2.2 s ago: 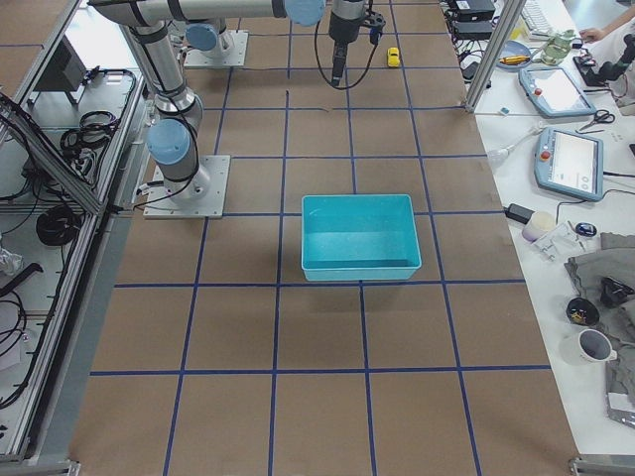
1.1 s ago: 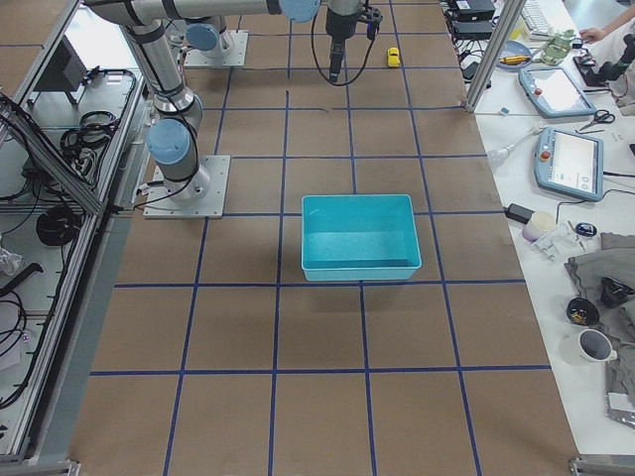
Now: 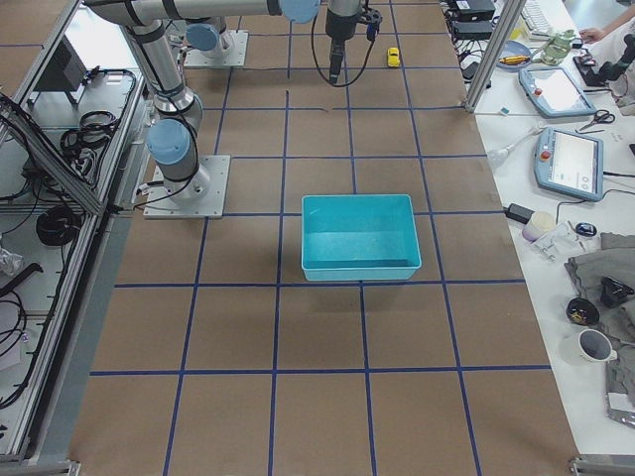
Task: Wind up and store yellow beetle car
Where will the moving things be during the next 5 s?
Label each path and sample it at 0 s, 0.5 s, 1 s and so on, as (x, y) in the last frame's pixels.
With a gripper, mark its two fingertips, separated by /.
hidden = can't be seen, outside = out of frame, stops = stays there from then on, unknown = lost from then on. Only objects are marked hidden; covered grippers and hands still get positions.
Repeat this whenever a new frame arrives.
robot's left gripper: outside outside outside outside/(353, 1) (376, 10)/(365, 21) (397, 24)/(381, 32) (404, 38)/(386, 43) (401, 51)/(382, 51) (402, 54)/(382, 53) (400, 56)/(381, 55) (396, 57)/(385, 57)

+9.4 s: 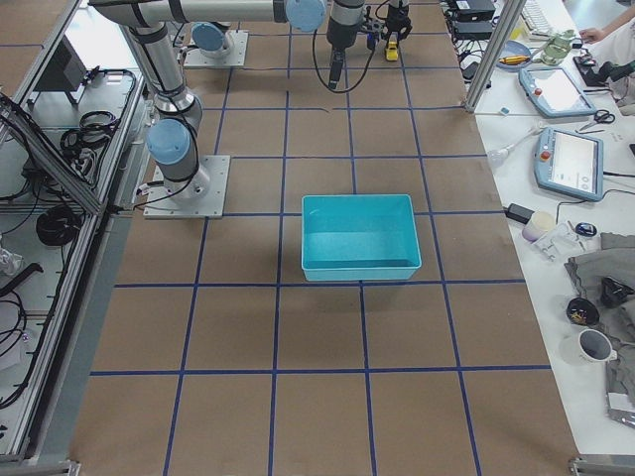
yellow beetle toy car: (391, 51) (391, 48) (391, 47) (391, 46) (391, 45) (390, 45) (390, 44) (391, 51) (393, 61) (395, 72) (400, 98)
robot's left gripper: (394, 51)/(386, 51) (394, 49)/(386, 49) (394, 47)/(385, 47) (394, 47)/(385, 47) (393, 45)/(385, 45) (393, 45)/(385, 45) (393, 44)/(384, 45) (393, 43)/(384, 43) (396, 40)/(383, 41) stops
robot's right gripper: (334, 70)/(331, 90) (336, 63)/(334, 83) (340, 63)/(338, 83) stops

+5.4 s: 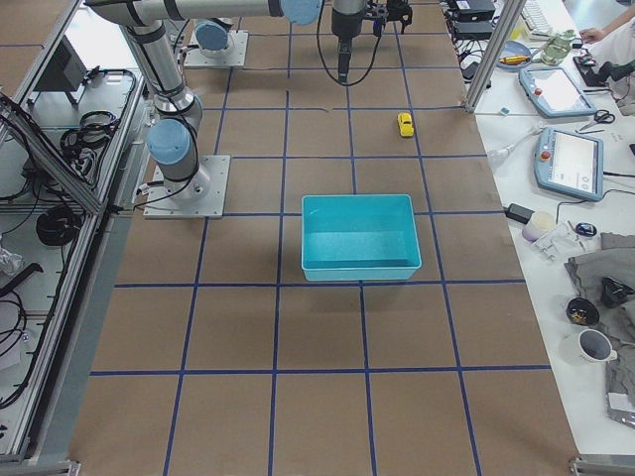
yellow beetle toy car: (405, 124) (407, 137) (410, 149) (410, 149) (410, 149) (410, 149) (410, 149) (409, 149) (409, 149) (406, 149) (401, 151)
robot's left gripper: (399, 36)/(380, 38) (397, 32)/(378, 36) (388, 15)/(370, 24) outside/(352, 7) outside stops
robot's right gripper: (344, 63)/(342, 82) (344, 66)/(342, 86) (352, 74)/(353, 94) (368, 95)/(384, 111) (380, 115)/(404, 123) (387, 131)/(413, 133) (397, 137)/(422, 137) (401, 144)/(426, 144) (398, 148)/(422, 148) (399, 148)/(411, 149) (392, 130)/(406, 132)

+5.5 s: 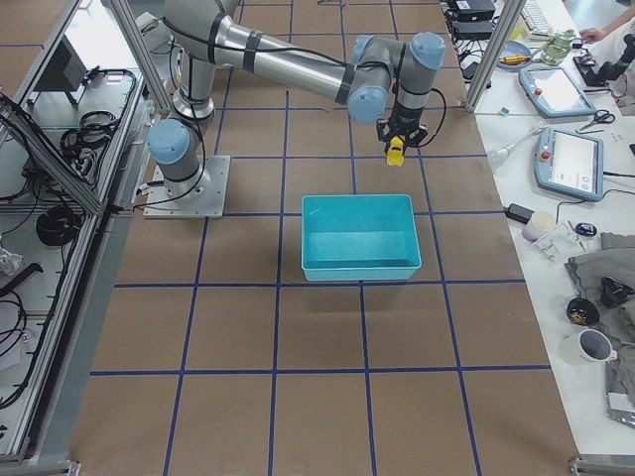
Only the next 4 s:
yellow beetle toy car: (395, 152) (380, 181) (365, 211) (354, 234) stops
robot's right gripper: (386, 156)/(401, 158) (370, 196)/(385, 197) (352, 224)/(367, 224) (346, 232)/(360, 233) (343, 229)/(369, 231) (351, 207)/(382, 217) (350, 155)/(366, 177) (350, 100)/(353, 122) (340, 76)/(340, 96)

